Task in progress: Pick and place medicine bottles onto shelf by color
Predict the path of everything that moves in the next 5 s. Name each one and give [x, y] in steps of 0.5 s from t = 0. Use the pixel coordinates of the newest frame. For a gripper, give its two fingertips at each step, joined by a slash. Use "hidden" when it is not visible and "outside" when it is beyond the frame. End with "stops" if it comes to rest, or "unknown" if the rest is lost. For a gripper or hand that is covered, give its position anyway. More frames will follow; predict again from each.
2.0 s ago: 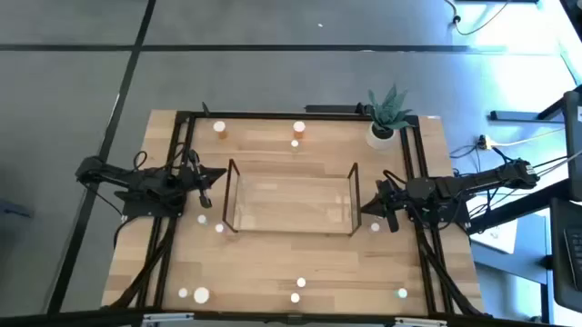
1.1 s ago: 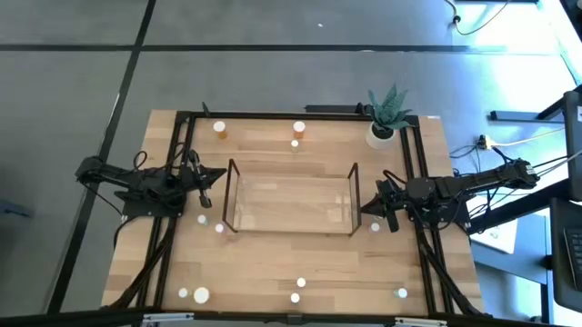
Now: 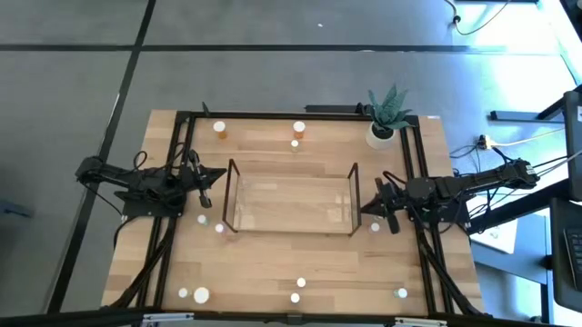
robot's left gripper: [227, 170]/[227, 170] [227, 170]/[227, 170] [227, 170]/[227, 170] [227, 170]/[227, 170] [221, 163]/[221, 163] [224, 155]/[224, 155] [237, 157]/[237, 158] [222, 176]/[222, 176] [213, 195]/[213, 195] [212, 199]/[212, 199] [217, 204]/[217, 205]
robot's right gripper: [360, 212]/[359, 212] [369, 230]/[368, 229] [369, 228]/[368, 228] [362, 217]/[362, 217] [361, 215]/[361, 215] [361, 214]/[361, 214] [363, 189]/[362, 189] [351, 177]/[351, 176] [338, 189]/[338, 188] stops

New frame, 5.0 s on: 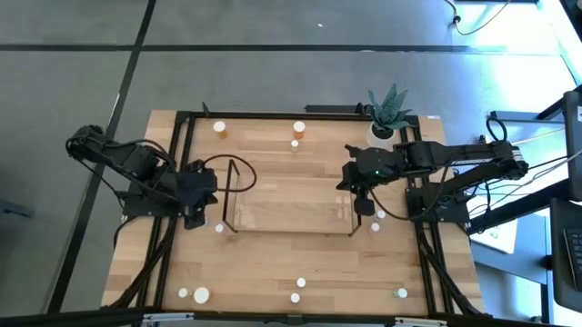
robot's left gripper: [217, 204]/[217, 205] [215, 207]/[215, 207] [215, 204]/[215, 210] [212, 205]/[212, 217] [203, 218]/[204, 229] [203, 224]/[205, 234] [198, 223]/[200, 233] [198, 217]/[199, 228] [199, 217]/[200, 227] stops

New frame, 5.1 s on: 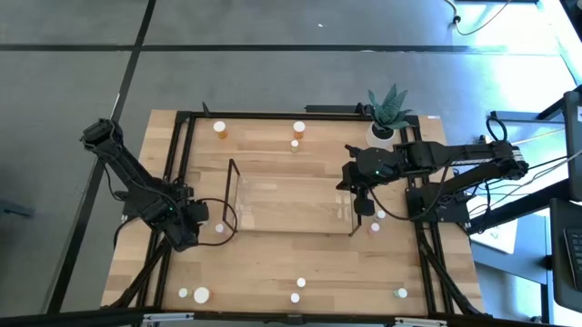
robot's left gripper: [201, 214]/[202, 224] [201, 214]/[203, 224] [202, 215]/[204, 225] [203, 217]/[204, 224] [202, 219]/[203, 224] [198, 219]/[199, 225] [198, 214]/[199, 221] [223, 188]/[224, 194] [257, 185]/[256, 191] [261, 183]/[260, 189] [258, 180]/[258, 186]
robot's right gripper: [337, 189]/[336, 189] [337, 189]/[336, 189] [337, 189]/[336, 189] [337, 189]/[336, 189] [337, 189]/[336, 189] [337, 189]/[336, 189] [337, 189]/[336, 189] [337, 189]/[336, 189] [337, 189]/[336, 189] [335, 189]/[335, 188] [328, 181]/[328, 180]

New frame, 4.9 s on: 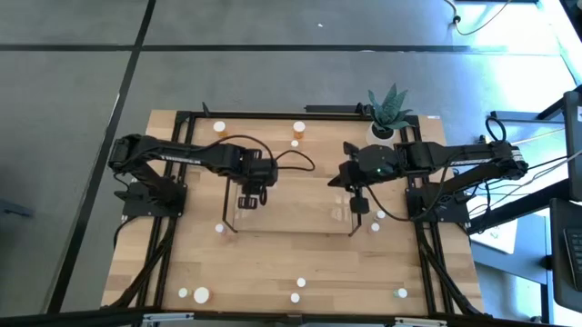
robot's left gripper: [259, 181]/[259, 186] [259, 181]/[259, 186] [258, 178]/[258, 183] [255, 174]/[256, 180] [255, 176]/[256, 181] [253, 175]/[254, 184] [252, 171]/[255, 187] [254, 166]/[256, 183] [251, 193]/[253, 212] [222, 237]/[223, 259] [204, 236]/[208, 255]

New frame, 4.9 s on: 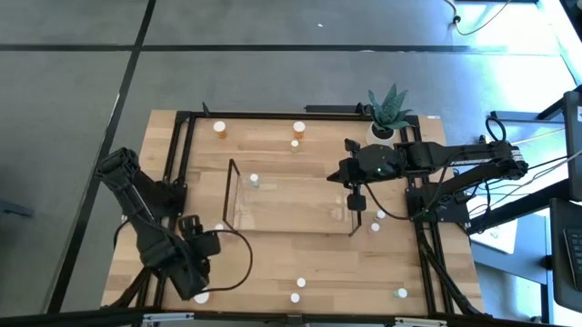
pink bottle with white cap: [221, 229] [221, 229] [221, 229] [221, 229] [221, 229] [221, 229] [221, 229] [221, 229] [220, 240] [221, 246] [250, 203]
robot's left gripper: [205, 238]/[209, 258] [207, 229]/[211, 247] [208, 222]/[213, 239] [215, 219]/[221, 235] [218, 220]/[223, 236] [218, 222]/[222, 233] [219, 224]/[221, 232] [217, 228]/[219, 234] [218, 244]/[219, 250] [228, 242]/[228, 250] [257, 197]/[258, 205]

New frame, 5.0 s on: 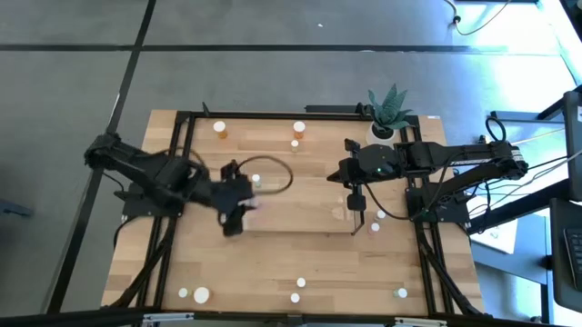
pink bottle with white cap: [250, 203] hidden hidden hidden hidden hidden hidden hidden hidden [282, 183] [282, 183]
robot's left gripper: [257, 197]/[258, 205] [277, 180]/[278, 187] [280, 179]/[280, 186] [280, 179]/[280, 185] [279, 180]/[280, 186] [282, 178]/[283, 184] [282, 179]/[283, 185] [281, 176]/[283, 187] [278, 171]/[282, 188] [276, 183]/[279, 202] [257, 210]/[258, 230]

